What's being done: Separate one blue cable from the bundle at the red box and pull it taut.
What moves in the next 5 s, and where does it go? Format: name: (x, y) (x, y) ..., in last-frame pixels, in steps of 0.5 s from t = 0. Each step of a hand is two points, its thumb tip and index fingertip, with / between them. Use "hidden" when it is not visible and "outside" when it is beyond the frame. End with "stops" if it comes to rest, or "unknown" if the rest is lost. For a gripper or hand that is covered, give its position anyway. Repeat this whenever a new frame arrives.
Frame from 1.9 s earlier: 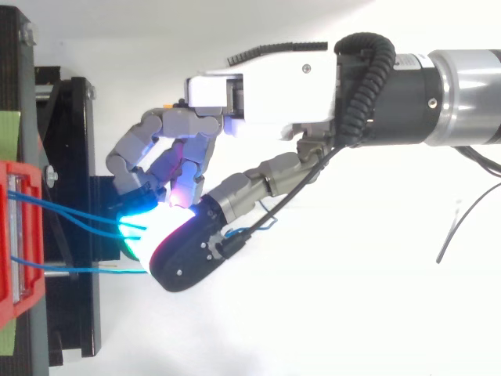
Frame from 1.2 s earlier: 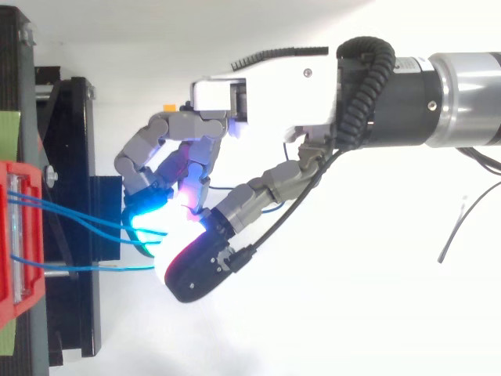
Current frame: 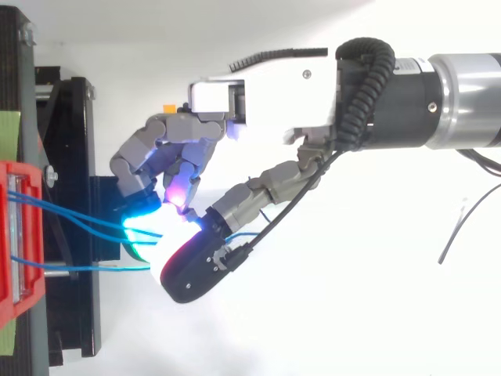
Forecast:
blue cable: (143, 232) (144, 233) (146, 231) (146, 235) (145, 241) (142, 245) (140, 246) (143, 246) stops
blue cable: (128, 241) (128, 244) (128, 243) (128, 245) (127, 249) (126, 252) (124, 257) (124, 257) (122, 259) stops
blue cable: (115, 269) (115, 274) (115, 274) (115, 273) (115, 275) (114, 278) stops
robot hand: (162, 285)/(146, 256) (167, 282)/(150, 255) (163, 272)/(152, 251) (167, 273)/(155, 249) (173, 279)/(158, 252) (170, 275)/(157, 255) (162, 265)/(151, 257) (182, 290)/(157, 260) (180, 292)/(158, 261) (175, 289)/(157, 261) (175, 288)/(157, 260)

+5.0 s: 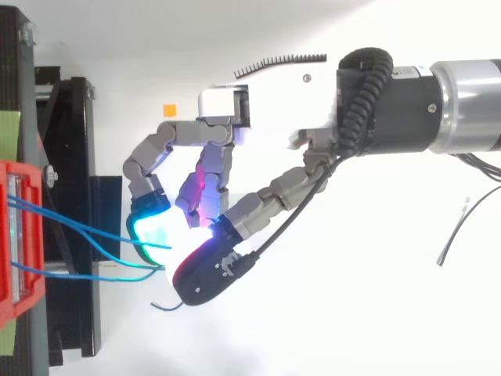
robot hand: (175, 288)/(157, 260) (165, 273)/(153, 259) (159, 261)/(150, 258) (166, 270)/(152, 256) (175, 286)/(155, 255) (171, 281)/(156, 259) (172, 277)/(160, 267) (172, 277)/(159, 271) (161, 261)/(160, 269) (155, 248)/(163, 267) (153, 238)/(159, 269)

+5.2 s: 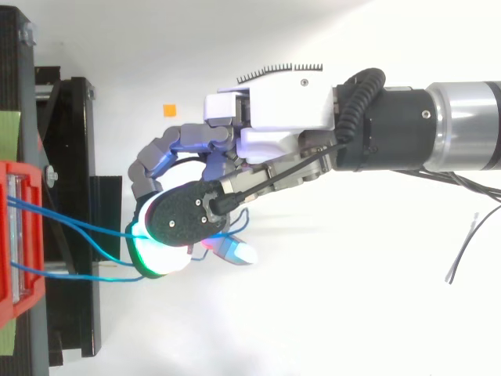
blue cable: (142, 237) (144, 232) (143, 227) (143, 223) (142, 219) (142, 217) (142, 214) (145, 223) (151, 207) (152, 203) (152, 203)
robot hand: (152, 232)/(156, 270) (168, 259)/(155, 266) (162, 256)/(153, 262) (157, 253)/(152, 259) (153, 249)/(151, 255) (155, 244)/(152, 251) (157, 240)/(153, 247) (167, 249)/(160, 247) (197, 235)/(186, 224) (200, 234)/(186, 219) (200, 233)/(187, 219)

